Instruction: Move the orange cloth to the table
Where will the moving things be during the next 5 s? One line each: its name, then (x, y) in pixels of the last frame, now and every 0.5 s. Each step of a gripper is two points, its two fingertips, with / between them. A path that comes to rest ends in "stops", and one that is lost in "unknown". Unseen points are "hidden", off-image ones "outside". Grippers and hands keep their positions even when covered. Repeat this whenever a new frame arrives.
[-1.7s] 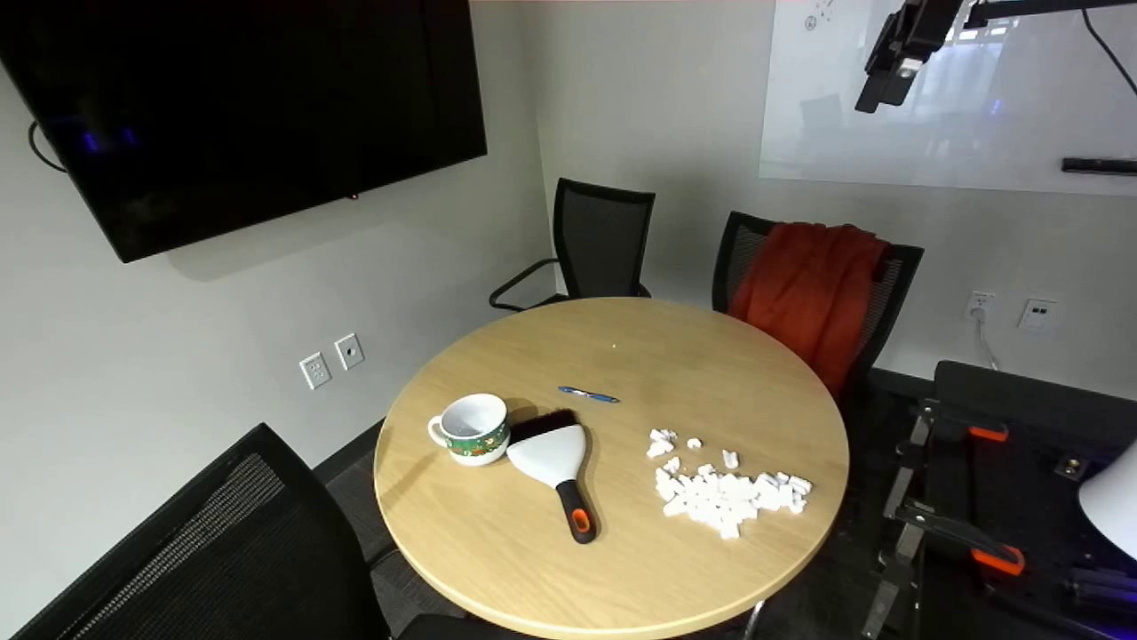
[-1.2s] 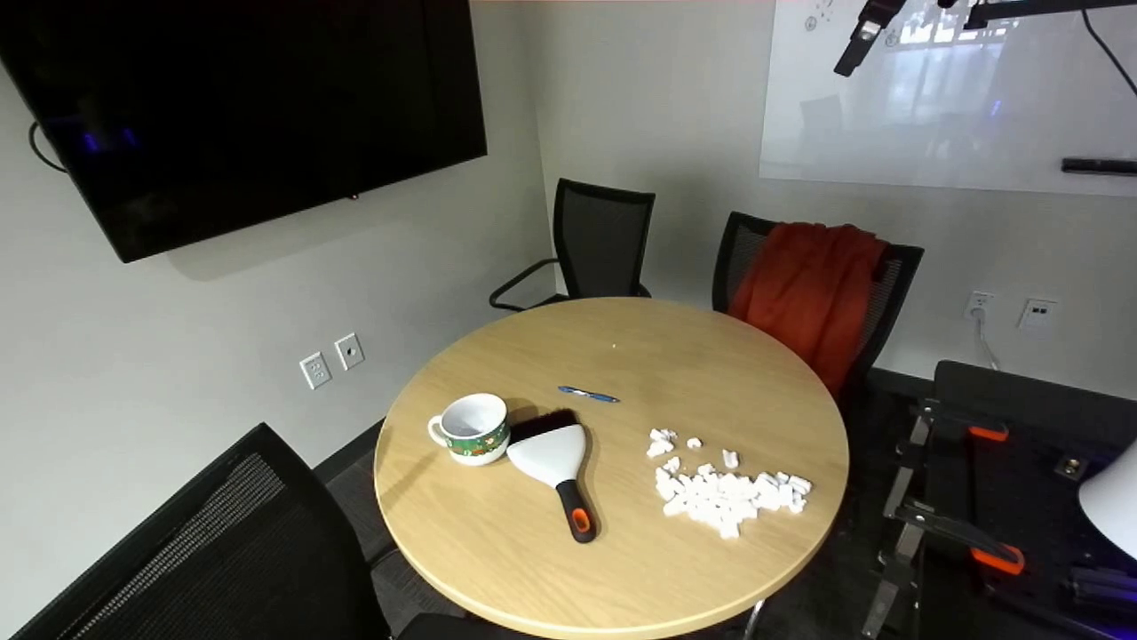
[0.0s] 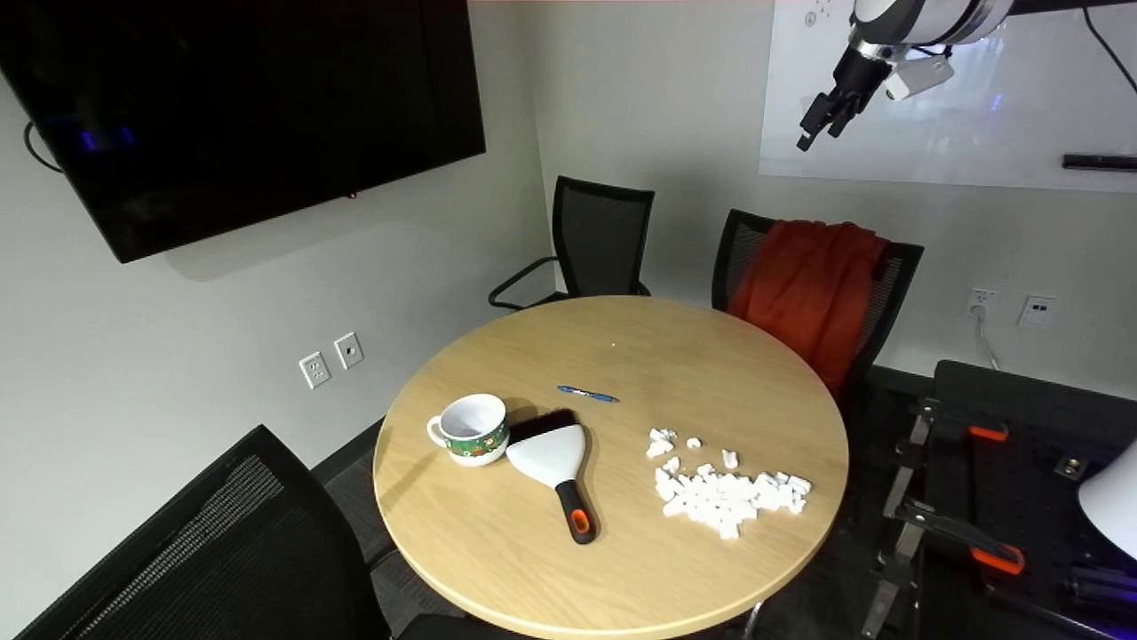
gripper: (831, 134)/(803, 147) (843, 157)/(804, 169) (868, 176)/(825, 187) (870, 192)/(825, 197) (875, 210)/(830, 208) (872, 207)/(827, 202) (873, 217)/(831, 210) (874, 231)/(834, 224) (864, 230)/(836, 225) (853, 225)/(845, 224) (847, 218)/(840, 217)

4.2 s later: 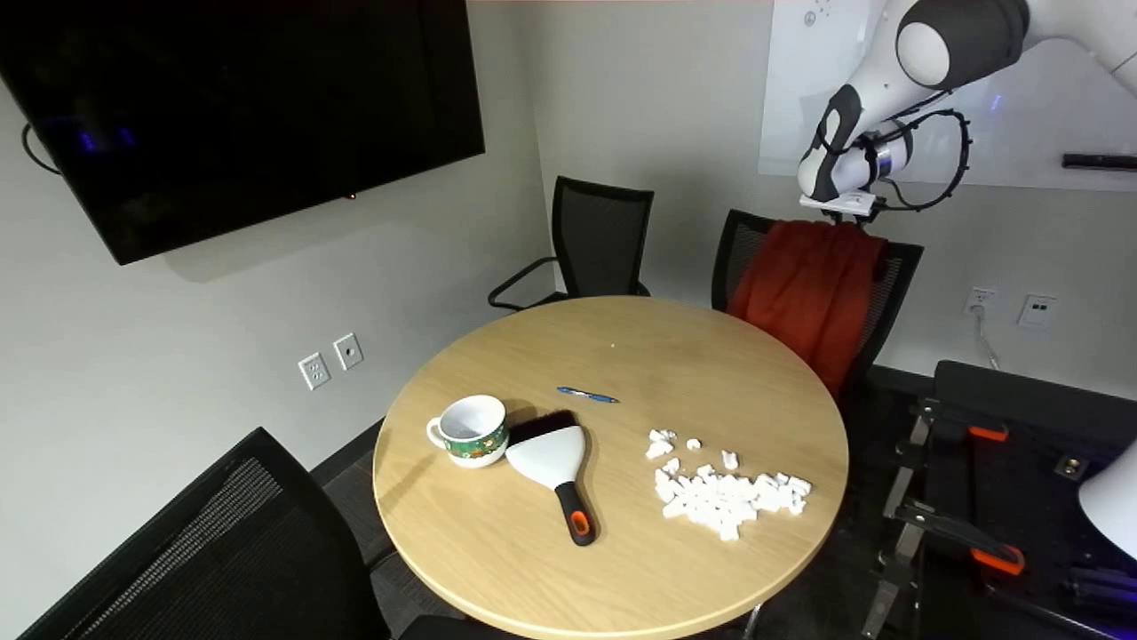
orange cloth: (810, 299) (811, 291) (811, 284) (812, 277) (809, 280) (797, 267) (772, 269) (742, 281) (711, 294) (704, 314) (702, 331)
gripper: (859, 228)/(840, 225) (851, 225)/(845, 223) (840, 205)/(833, 204) (816, 170)/(809, 171) (807, 168)/(799, 169) (792, 166)/(784, 167) (746, 93)/(738, 92) (725, 91)/(717, 90) (709, 161)/(702, 161) (695, 214)/(688, 214) (715, 275)/(709, 276)

